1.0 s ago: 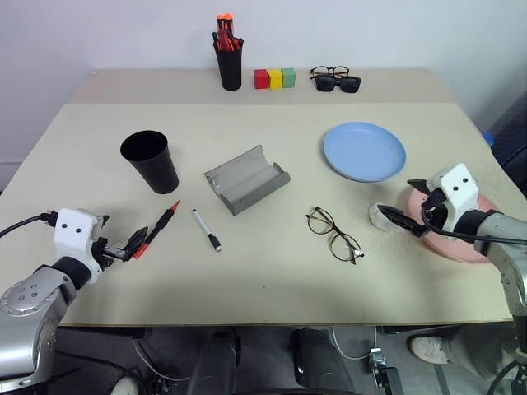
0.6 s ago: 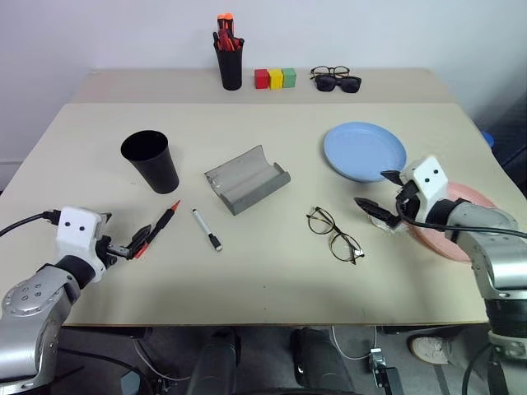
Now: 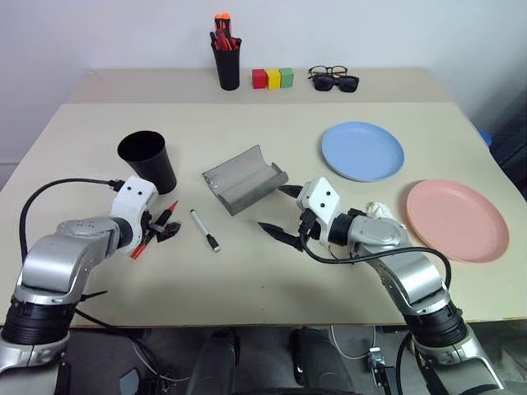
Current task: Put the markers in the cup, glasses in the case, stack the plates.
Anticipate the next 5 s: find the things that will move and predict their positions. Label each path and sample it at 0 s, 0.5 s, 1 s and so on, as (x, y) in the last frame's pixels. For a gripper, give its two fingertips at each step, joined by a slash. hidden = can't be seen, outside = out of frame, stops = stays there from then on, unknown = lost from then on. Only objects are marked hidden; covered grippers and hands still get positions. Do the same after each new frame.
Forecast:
red and black marker: (156, 230) (152, 231) (128, 80) (136, 132) (158, 163) stops
gray glasses case: (245, 180) (245, 180) (245, 180) (245, 180) (245, 180) (245, 180) (245, 180) (245, 180) (245, 180) (245, 180) (248, 194)
left gripper: (181, 224)/(152, 209) (168, 214)/(161, 214) (129, 63)/(118, 63) (137, 108)/(122, 106) (205, 167)/(174, 133) (209, 253)/(213, 215) (216, 246)/(212, 240) (190, 196)/(176, 191) (164, 145)/(140, 141) (163, 100)/(131, 91) (191, 153)/(171, 140)
right gripper: (257, 222)/(277, 188) (250, 223)/(271, 188) (243, 206)/(263, 170) (236, 207)/(256, 170) (249, 202)/(269, 165) (249, 216)/(267, 180) (255, 233)/(270, 195) (249, 225)/(265, 188) (243, 218)/(260, 180) (241, 211)/(259, 174) (272, 221)/(290, 185)

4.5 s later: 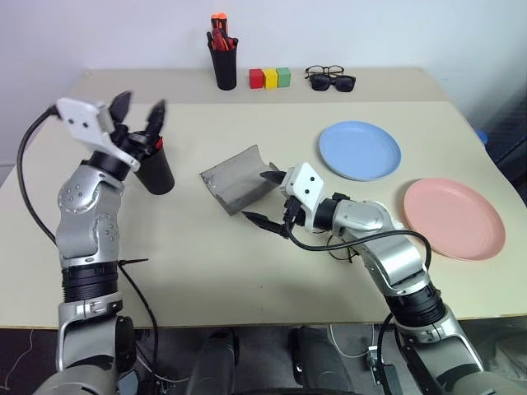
gray glasses case: (245, 180) (248, 194) (251, 208) (253, 219) (253, 219) (253, 219) (253, 219) (253, 219) (253, 219) (254, 227) (256, 240)
round tortoiseshell glasses: (333, 235) (333, 235) (333, 235) (333, 235) (333, 235) (337, 224) (264, 206) (253, 223) (258, 229) hidden hidden
left gripper: (163, 100)/(131, 91) (191, 153)/(171, 140) (219, 207)/(211, 188) (240, 247)/(243, 217) (233, 243)/(226, 217) (229, 243)/(219, 219) (198, 240)/(183, 220) (192, 233)/(174, 214) (228, 178)/(219, 172) (236, 184)/(230, 181) (237, 209)/(233, 204)
right gripper: (241, 211)/(259, 174) (272, 221)/(290, 185) (302, 230)/(320, 197) (327, 239)/(345, 209) (326, 235)/(347, 212) (331, 223)/(340, 215) (262, 206)/(265, 200) (248, 229)/(248, 208) (262, 214)/(270, 180) (294, 203)/(305, 180) (318, 182)/(326, 174)

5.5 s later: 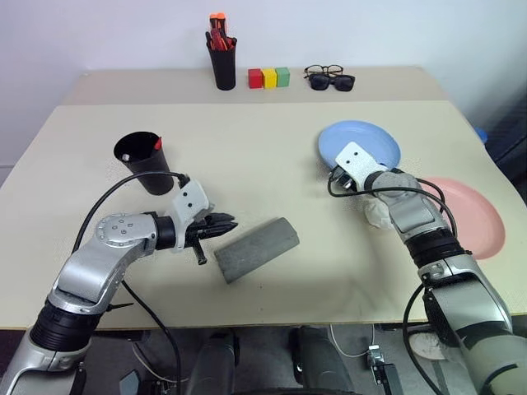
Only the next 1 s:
blue plate: (361, 151) (416, 148) (463, 219)
left gripper: (239, 223)/(236, 217) (272, 216)/(268, 210) (280, 214)/(277, 208)
right gripper: (339, 165)/(343, 171) (390, 173)/(394, 179) (418, 222)/(421, 229)

